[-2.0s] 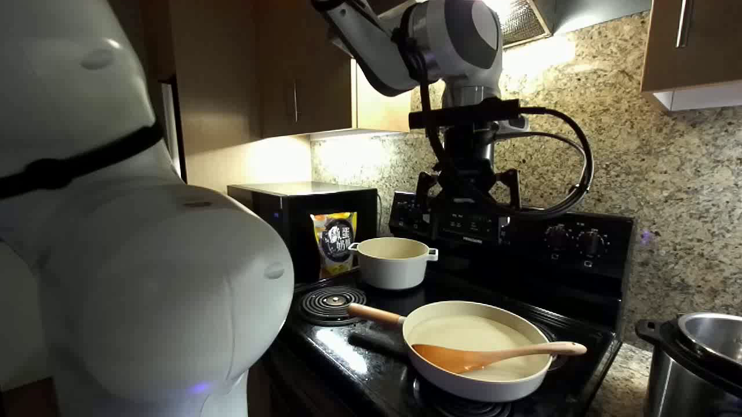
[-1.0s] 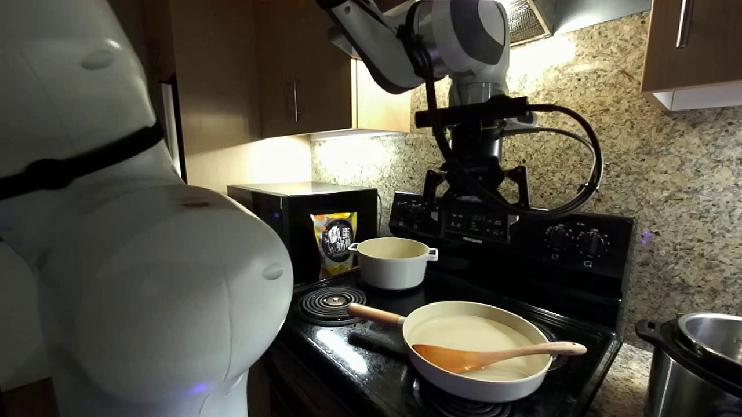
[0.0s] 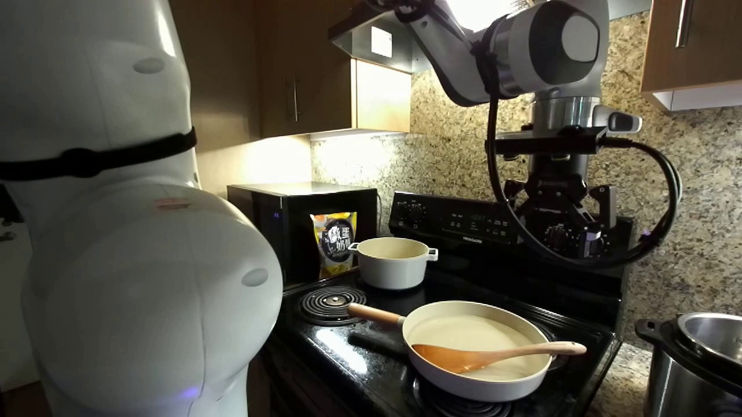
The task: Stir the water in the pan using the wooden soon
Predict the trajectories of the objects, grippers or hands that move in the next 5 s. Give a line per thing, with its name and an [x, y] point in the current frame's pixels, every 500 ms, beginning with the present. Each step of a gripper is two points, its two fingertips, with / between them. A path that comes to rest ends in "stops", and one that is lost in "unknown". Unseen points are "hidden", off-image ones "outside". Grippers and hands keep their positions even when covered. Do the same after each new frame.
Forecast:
gripper: [581, 256]/[522, 244] [562, 258]/[517, 239] [566, 280]/[533, 254] [577, 290]/[549, 263] [572, 334]/[552, 300] [558, 356]/[538, 322] [555, 355]/[533, 325] [550, 364]/[535, 346] [548, 356]/[545, 351] [551, 366]/[536, 350] [552, 369]/[537, 353]

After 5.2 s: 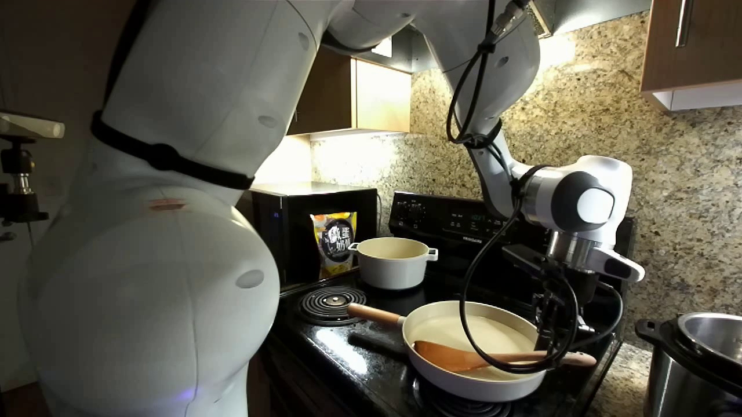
wooden spoon: [496, 359] [516, 351] [536, 343] [545, 333] [528, 321] [535, 315] [550, 312] [552, 312] [546, 316] [541, 317] [539, 319]
gripper: [550, 366]/[541, 356] [561, 359]/[554, 352] [589, 330]/[583, 324] [597, 314]/[591, 308] [566, 296]/[560, 290] [577, 288]/[570, 282] [592, 287]/[587, 281] [591, 292]/[586, 286] [586, 295]/[581, 290] [572, 295]/[567, 290] [585, 303]/[580, 297]

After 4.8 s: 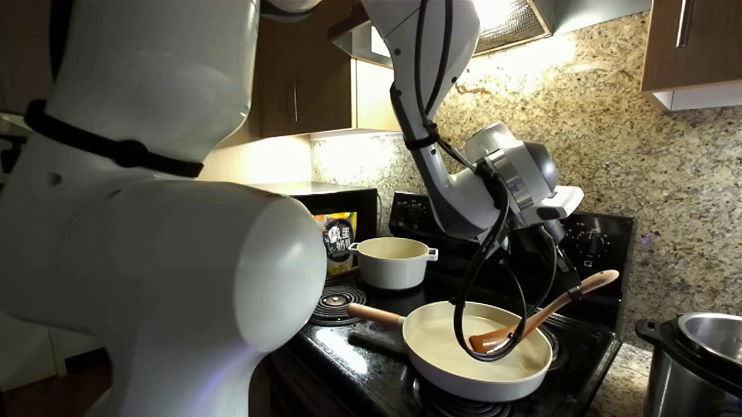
wooden spoon: [538, 317] [540, 321] [534, 322] [529, 323] [522, 323] [514, 323] [548, 328] [510, 331] [551, 330] [539, 329] [540, 327]
gripper: [578, 299]/[573, 293] [582, 305]/[577, 299] [578, 302]/[573, 296] [576, 302]/[571, 297] [572, 299]/[566, 293] [555, 301]/[550, 296] [597, 306]/[591, 300] [557, 315]/[552, 311] [607, 309]/[601, 304] [559, 317]/[554, 312] [596, 309]/[590, 304]

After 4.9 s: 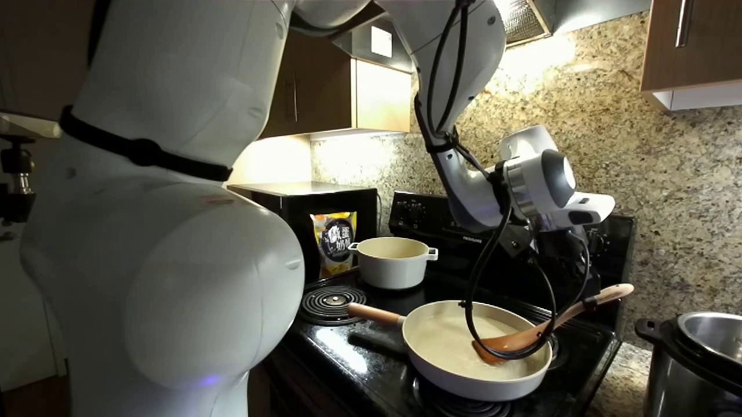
wooden spoon: [544, 328] [529, 326] [546, 325] [537, 326] [541, 328] [520, 328] [525, 330] [525, 329] [510, 326] [512, 324] [515, 322]
gripper: [591, 311]/[585, 305] [563, 310]/[558, 305] [606, 302]/[600, 297] [565, 309]/[560, 304] [596, 303]/[590, 298] [562, 308]/[556, 303] [592, 310]/[586, 305] [567, 311]/[562, 306] [554, 308]/[549, 304] [569, 309]/[565, 304] [554, 305]/[550, 301]

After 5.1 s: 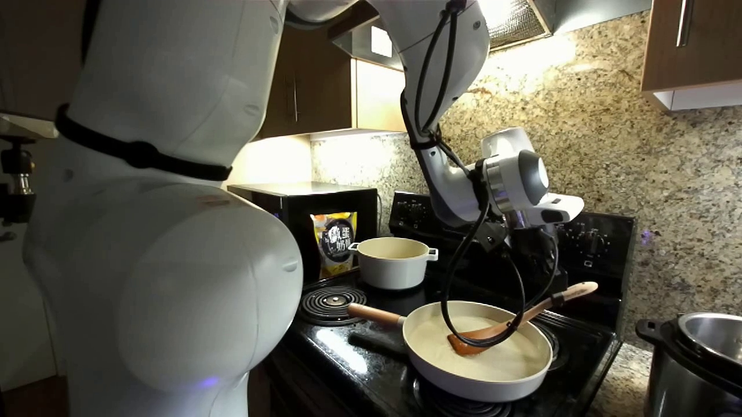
wooden spoon: [515, 322] [548, 330] [502, 324] [508, 323] [514, 322] [515, 320] [520, 318] [542, 321] [507, 316] [504, 319] [501, 321]
gripper: [559, 305]/[554, 301] [594, 312]/[589, 307] [547, 310]/[543, 305] [591, 313]/[586, 307] [557, 306]/[552, 301] [594, 308]/[588, 303] [558, 301]/[554, 296] [594, 308]/[590, 303] [545, 305]/[542, 300] [578, 305]/[575, 300] [542, 312]/[539, 307]

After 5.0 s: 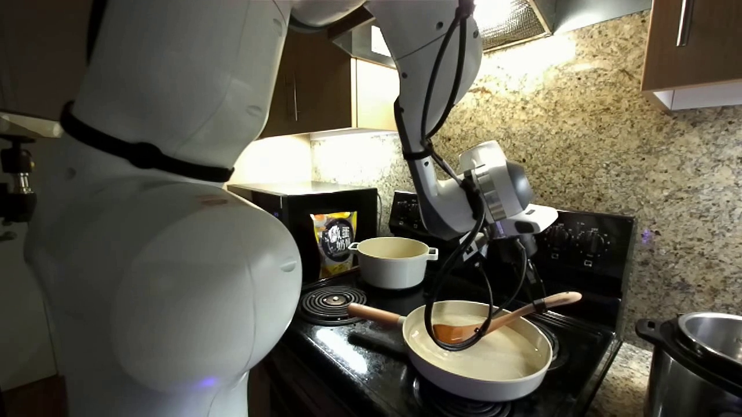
wooden spoon: [501, 321] [505, 320] [508, 319] [498, 320] [511, 326] [516, 329] [510, 328] [504, 328] [520, 330] [533, 333] [518, 334]
gripper: [542, 312]/[539, 307] [566, 313]/[563, 308] [581, 302]/[577, 296] [538, 309]/[535, 304] [584, 318]/[580, 312] [535, 317]/[532, 312] [573, 320]/[570, 314] [557, 314]/[554, 309] [564, 321]/[561, 315] [573, 321]/[569, 315] [553, 325]/[549, 319]

